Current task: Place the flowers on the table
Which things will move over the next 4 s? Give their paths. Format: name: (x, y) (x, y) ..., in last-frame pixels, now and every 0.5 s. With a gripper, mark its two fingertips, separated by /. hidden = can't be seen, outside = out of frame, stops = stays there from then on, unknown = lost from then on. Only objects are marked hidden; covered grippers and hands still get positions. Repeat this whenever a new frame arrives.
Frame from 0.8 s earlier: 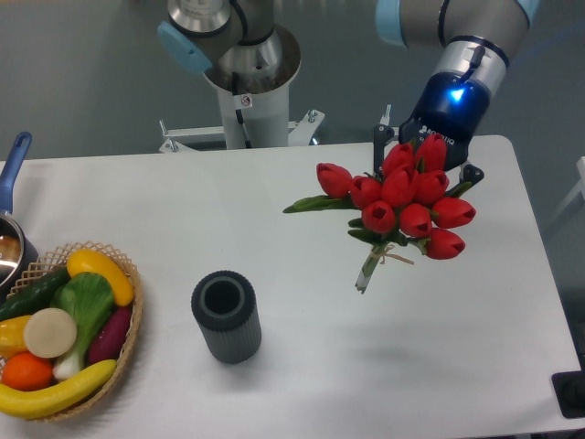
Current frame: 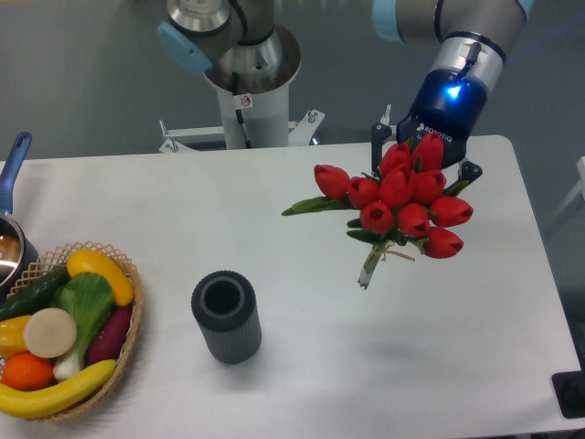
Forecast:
red tulip bouquet: (399, 208) (405, 216) (395, 234) (374, 256) (360, 281) (353, 300) (350, 313) (349, 319) (349, 319)
gripper: (403, 226)/(375, 213) (421, 220)/(393, 212) (416, 231)/(391, 227) (398, 246)/(377, 241) (381, 265)/(364, 259) (372, 290)/(357, 282) (372, 305)/(342, 289) (384, 298)/(337, 275) (424, 251)/(366, 235)

